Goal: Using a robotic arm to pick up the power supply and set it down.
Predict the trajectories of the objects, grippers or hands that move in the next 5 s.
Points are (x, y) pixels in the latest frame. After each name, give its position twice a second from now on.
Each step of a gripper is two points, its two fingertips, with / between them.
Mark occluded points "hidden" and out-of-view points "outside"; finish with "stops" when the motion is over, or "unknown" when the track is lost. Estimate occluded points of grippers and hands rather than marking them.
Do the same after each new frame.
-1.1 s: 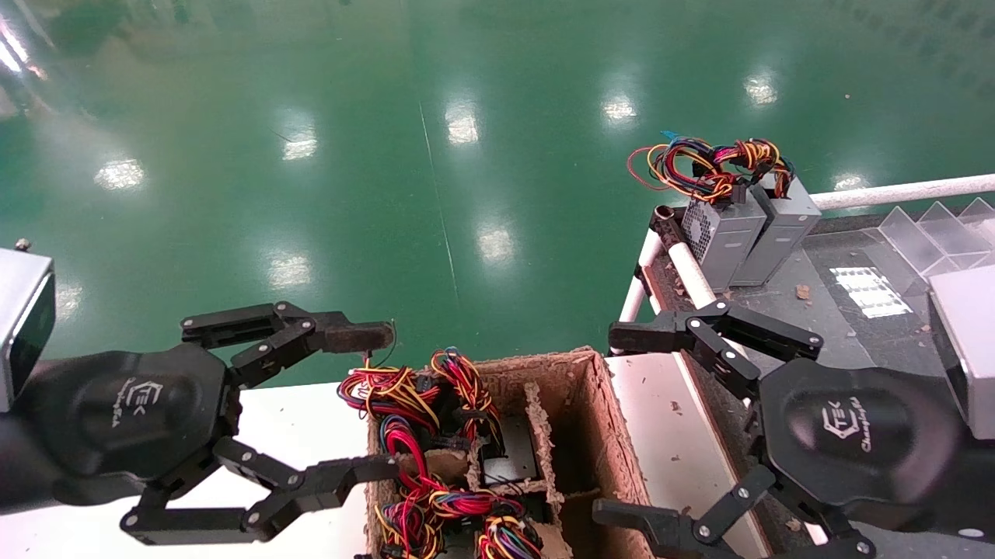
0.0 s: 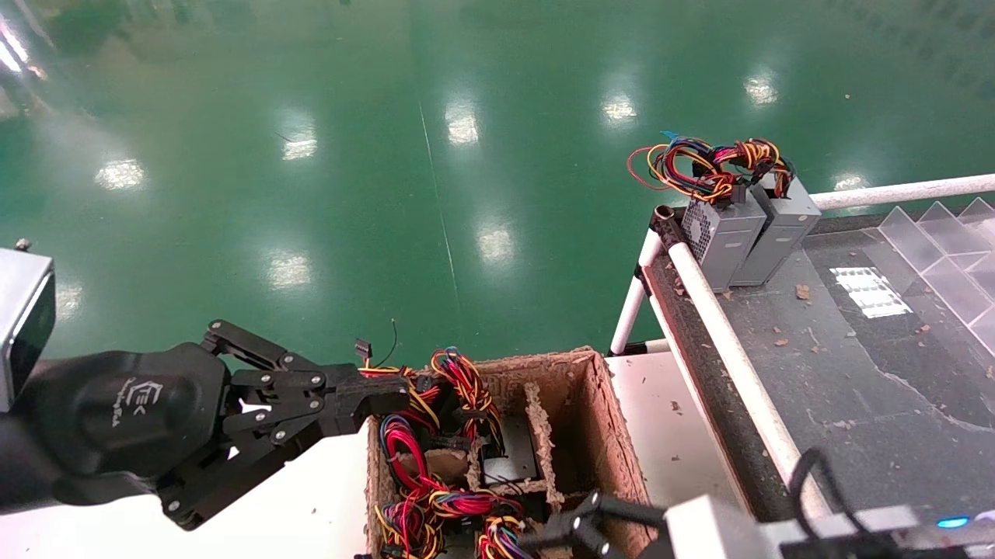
grey power supply with coloured cables: hidden hidden hidden hidden hidden hidden hidden hidden (696, 295) (789, 276) (849, 258)
robot's left gripper: (410, 402)/(410, 388) (411, 399)/(410, 391) (410, 406)/(410, 385) (404, 437)/(403, 358) (386, 475)/(388, 332) (376, 491)/(380, 323) stops
robot's right gripper: outside outside outside outside outside outside outside (569, 498)/(571, 480) (719, 269)/(724, 256) (859, 177)/(868, 168) (876, 188)/(885, 181)

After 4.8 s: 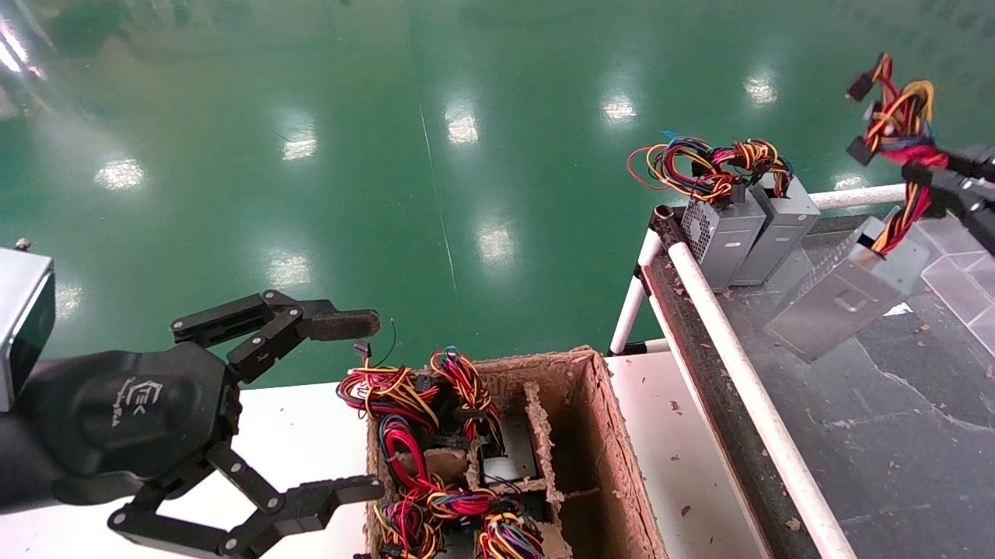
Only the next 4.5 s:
grey power supply with coloured cables: (858, 262) (835, 251) (829, 237) (826, 226) (816, 220) (806, 214) stops
robot's right gripper: (882, 186)/(892, 178) (863, 174)/(872, 167) (856, 156)/(865, 149) (832, 134)/(840, 127) (803, 123)/(810, 117) (798, 122)/(810, 111) (777, 113)/(808, 87) (732, 134)/(779, 90) (683, 192)/(727, 132) (637, 293)/(669, 212)

